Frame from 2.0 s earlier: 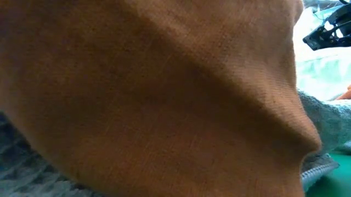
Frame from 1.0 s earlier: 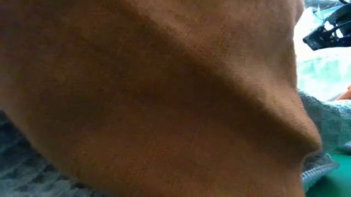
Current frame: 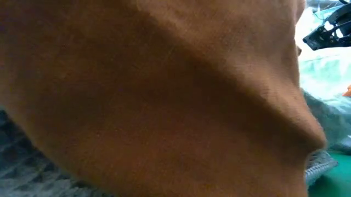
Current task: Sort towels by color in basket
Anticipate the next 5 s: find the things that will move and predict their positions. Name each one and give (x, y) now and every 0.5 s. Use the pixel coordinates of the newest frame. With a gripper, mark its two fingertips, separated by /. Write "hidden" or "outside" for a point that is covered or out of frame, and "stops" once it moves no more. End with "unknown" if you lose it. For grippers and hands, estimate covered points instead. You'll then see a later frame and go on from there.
robot's left gripper: (172, 41)/(172, 40) outside outside outside outside outside outside outside outside outside outside

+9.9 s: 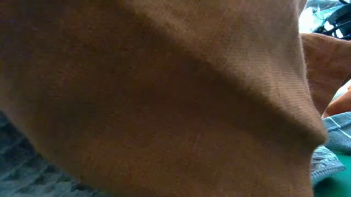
robot's left gripper: outside outside outside outside outside outside outside outside outside (172, 6)/(171, 3) (190, 28)/(189, 27)
robot's right gripper: (280, 82)/(277, 83) (280, 82)/(277, 83) (280, 82)/(277, 83) (280, 82)/(277, 83) (280, 82)/(277, 83) (276, 73)/(272, 70) (271, 41)/(269, 45) (271, 37)/(269, 46) (267, 26)/(262, 36) (240, 15)/(234, 28) (241, 63)/(238, 66)

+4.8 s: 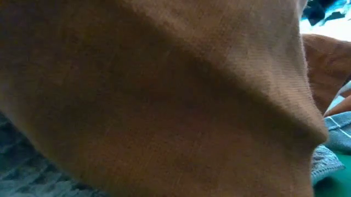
robot's left gripper: (178, 28)/(176, 27) (209, 18)/(209, 16) (245, 59)/(248, 59) (275, 87)/(286, 87) (284, 93)/(287, 94) (240, 12)/(240, 12) outside outside outside outside outside
robot's right gripper: (223, 43)/(220, 50) (278, 81)/(275, 83) (303, 68)/(297, 73) (322, 59)/(310, 67) (318, 60)/(308, 66) (316, 61)/(306, 67) (308, 59)/(299, 64) (307, 58)/(298, 63) (304, 57)/(296, 62) (299, 54)/(290, 59) (272, 50)/(262, 55)

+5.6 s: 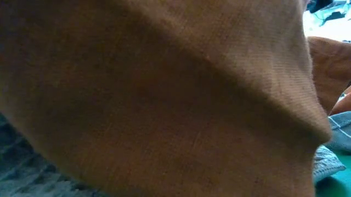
robot's left gripper: (3, 68)/outside (30, 55)/outside (39, 41)/(9, 13) (41, 41)/(13, 16) (44, 39)/(16, 12) outside (98, 11)/outside (106, 30)/(90, 7) (98, 21)/(96, 20) outside outside
robot's right gripper: (205, 19)/(194, 25) (160, 12)/(154, 16) (124, 31)/(122, 33) (119, 16)/(116, 20) (113, 11)/(112, 17) (114, 17)/(113, 20) (114, 20)/(114, 23) (113, 12)/(113, 16) (113, 13)/(113, 17) (149, 29)/(143, 32) (217, 94)/(205, 92)

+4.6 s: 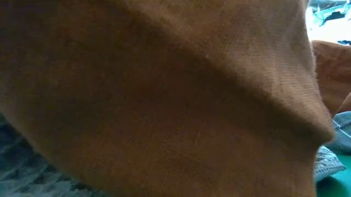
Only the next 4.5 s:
robot's right gripper: (163, 38)/(154, 41) (226, 105)/(214, 102) (246, 128)/(233, 123) (246, 127)/(232, 123) (245, 125)/(230, 121) (264, 46)/(235, 55) outside/(305, 16) (304, 59)/(237, 56) (285, 25)/(218, 20) (266, 24)/(206, 22)

